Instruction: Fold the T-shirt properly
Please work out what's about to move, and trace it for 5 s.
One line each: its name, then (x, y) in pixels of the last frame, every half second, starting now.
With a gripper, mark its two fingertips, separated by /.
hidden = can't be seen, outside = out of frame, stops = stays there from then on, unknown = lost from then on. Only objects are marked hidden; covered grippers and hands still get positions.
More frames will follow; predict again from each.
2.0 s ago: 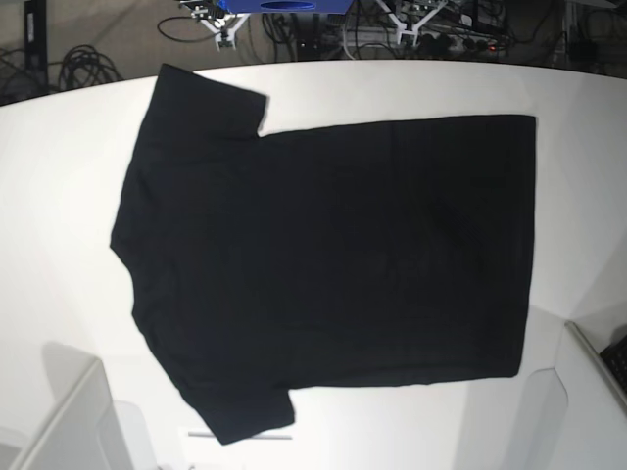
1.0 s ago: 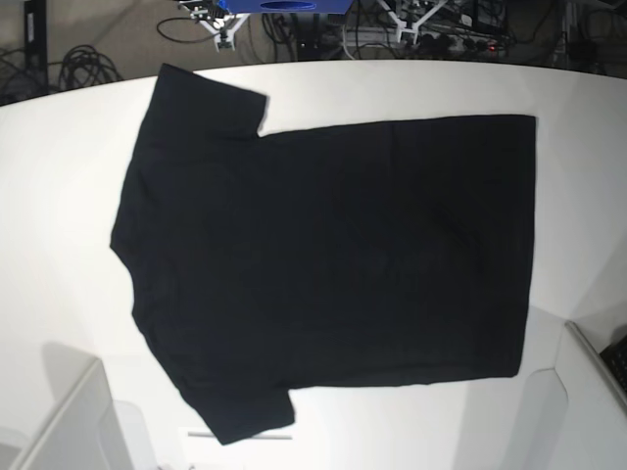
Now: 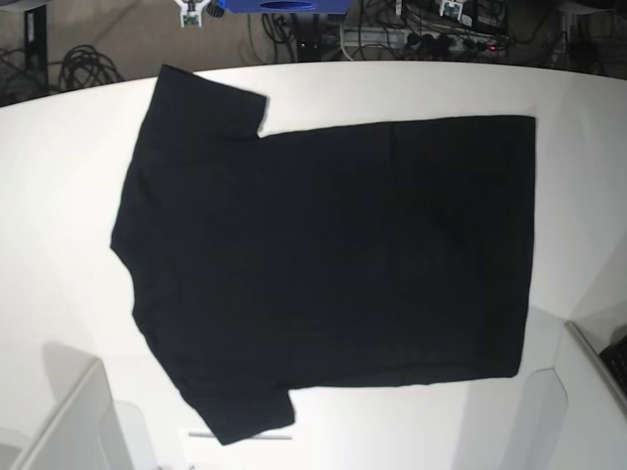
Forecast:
grey garment: hidden hidden hidden hidden hidden hidden (2, 305) (16, 286) (18, 280) stops
robot's left gripper: outside (476, 25)/(476, 25) (494, 61)/(493, 61) (551, 111)/(551, 112) (588, 102)/(568, 107) (584, 96)/(563, 103) (587, 99)/(567, 104) (575, 107)/(557, 114) (535, 131)/(517, 138) (514, 139)/(513, 139) (520, 123)/(520, 123)
robot's right gripper: outside (167, 19)/(167, 19) (106, 63)/(106, 63) (110, 129)/(109, 129) (127, 148)/(112, 128) (142, 140)/(127, 122) (169, 139)/(151, 125) (166, 124)/(166, 123) (166, 124)/(166, 123) (166, 124)/(165, 123) (166, 111)/(165, 110)

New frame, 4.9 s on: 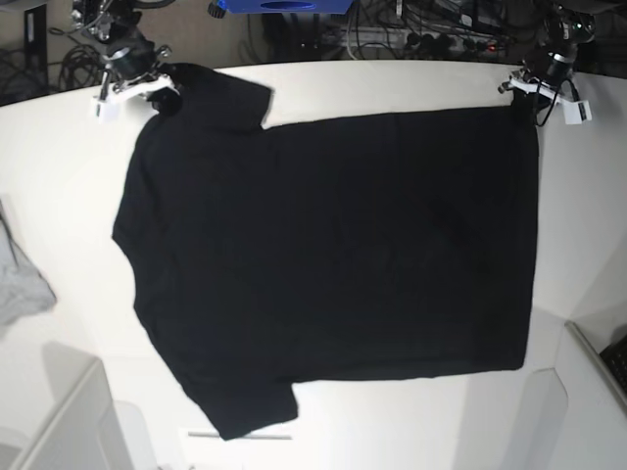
black T-shirt: (317, 247) (319, 225) (325, 225) (327, 235) (329, 250) (331, 262) (331, 267) stops
robot's left gripper: (518, 128)/(518, 128) (524, 104)/(523, 104) (540, 122)/(539, 122) (534, 141)/(533, 141) (544, 161)/(543, 161) (539, 182)/(538, 182) (544, 205)/(543, 205) (543, 212)/(542, 212) (528, 218)/(528, 219) (531, 223)/(527, 224) (575, 220)/(551, 233)
robot's right gripper: (166, 115)/(165, 115) (164, 92)/(163, 91) (164, 136)/(163, 135) (166, 182)/(166, 182) (167, 217)/(167, 216) (170, 236)/(170, 236) (173, 259)/(173, 258) (175, 263)/(175, 263) (175, 263)/(175, 262) (176, 265)/(171, 259) (147, 258)/(138, 247)

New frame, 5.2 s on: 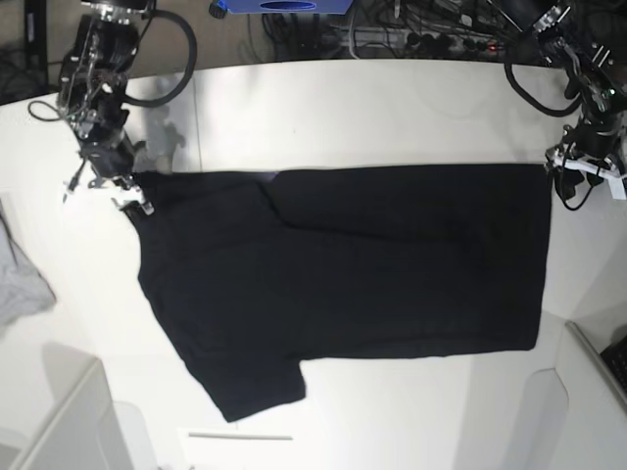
black T-shirt: (331, 271) (331, 271) (331, 271) (331, 271) (330, 270) (327, 266) (329, 243) (331, 218) (331, 205) (329, 197) (329, 197)
robot's left gripper: (589, 190)/(564, 202) (574, 146)/(557, 162) (557, 182)/(541, 198) (554, 190)/(539, 207) (537, 197)/(536, 199) (539, 190)/(538, 191) (545, 160)/(543, 162) (547, 133)/(546, 134) (549, 121)/(547, 122) (549, 114)/(547, 115) (550, 114)/(548, 115)
robot's right gripper: (137, 225)/(129, 211) (142, 188)/(133, 159) (140, 195)/(130, 168) (141, 211)/(132, 183) (147, 201)/(144, 193) (137, 191)/(136, 190) (133, 166)/(133, 166) (131, 144)/(131, 143) (131, 125)/(130, 125) (131, 114)/(131, 113) (131, 113)/(131, 112)

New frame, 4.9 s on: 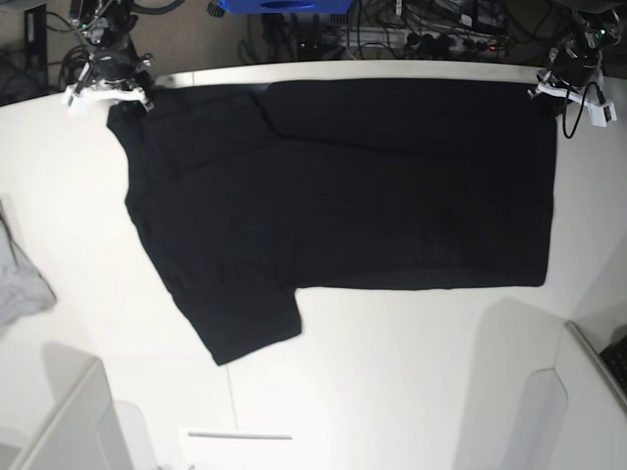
robot's left gripper: (549, 114)/(548, 115) (575, 103)/(552, 118) outside/(613, 127) (589, 185)/(589, 185) (567, 218)/(567, 218) (570, 236)/(570, 236) (576, 230)/(576, 230) (578, 224)/(578, 224) (578, 223)/(578, 223) (591, 235)/(569, 237) (599, 266)/(569, 276)
robot's right gripper: (131, 113)/(131, 112) (131, 119)/(120, 103) (94, 122)/(84, 104) (132, 237)/(116, 223) (131, 295)/(118, 277) (151, 334)/(132, 319) (173, 342)/(148, 324) (204, 337)/(176, 324) (202, 331)/(187, 324) (196, 325)/(195, 325) (196, 325)/(196, 325)

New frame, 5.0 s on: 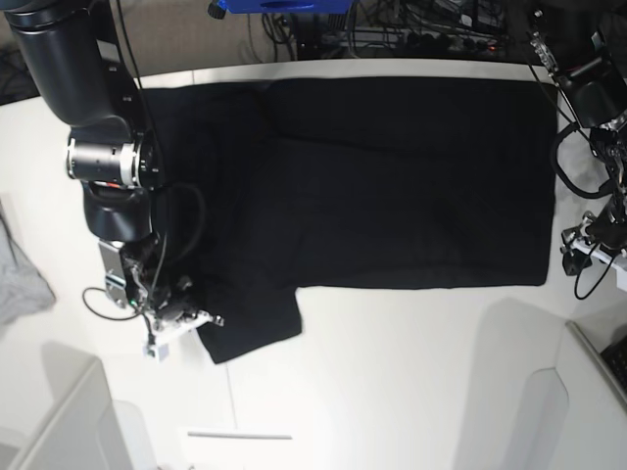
black T-shirt: (329, 197) (329, 197) (329, 197) (329, 197) (329, 197) (329, 197) (328, 196) (327, 194) (327, 191) (327, 187) (328, 176)
robot's left gripper: (599, 266)/(569, 276) (581, 290)/(550, 299) (550, 290)/(520, 299) (541, 290)/(514, 299) (515, 292)/(514, 292) (520, 286)/(519, 286) (528, 279)/(526, 279) (538, 271)/(536, 271) (558, 273)/(557, 273) (557, 249)/(556, 249) (561, 234)/(560, 233)
robot's right gripper: (196, 325)/(196, 325) (197, 325)/(196, 325) (197, 325)/(196, 325) (197, 325)/(196, 325) (195, 326)/(194, 326) (193, 332)/(192, 332) (191, 344)/(190, 344) (191, 337)/(190, 336) (190, 325)/(189, 325) (189, 315)/(188, 315) (174, 300)/(173, 300)

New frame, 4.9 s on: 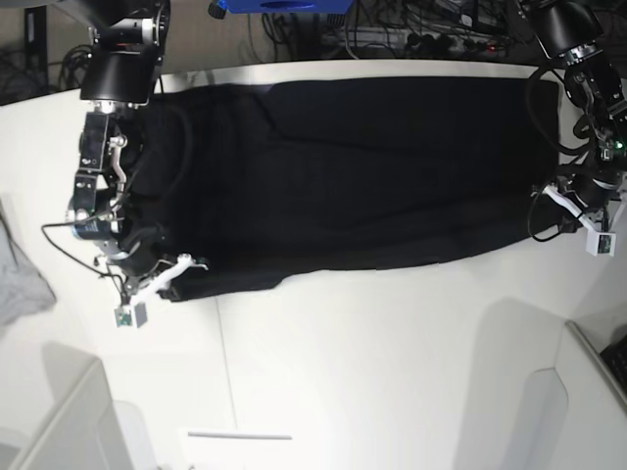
black T-shirt: (328, 178) (329, 168) (330, 160) (331, 154) (331, 153) (332, 151) (334, 146) (335, 145) stops
robot's left gripper: (561, 233)/(559, 233) (555, 223)/(553, 223) (562, 207)/(560, 207) (561, 204)/(559, 203) (561, 202)/(559, 202) (560, 197)/(558, 197) (559, 191)/(557, 191) (557, 183)/(556, 183) (555, 162)/(553, 162) (553, 150)/(551, 150) (551, 149)/(550, 148)
robot's right gripper: (176, 304)/(175, 303) (175, 282)/(174, 282) (162, 256)/(162, 256) (163, 242)/(163, 242) (152, 232)/(151, 232) (163, 210)/(162, 210) (154, 192)/(153, 192) (151, 179)/(151, 178) (146, 166)/(145, 166) (146, 163)/(145, 162) (142, 150)/(141, 150)

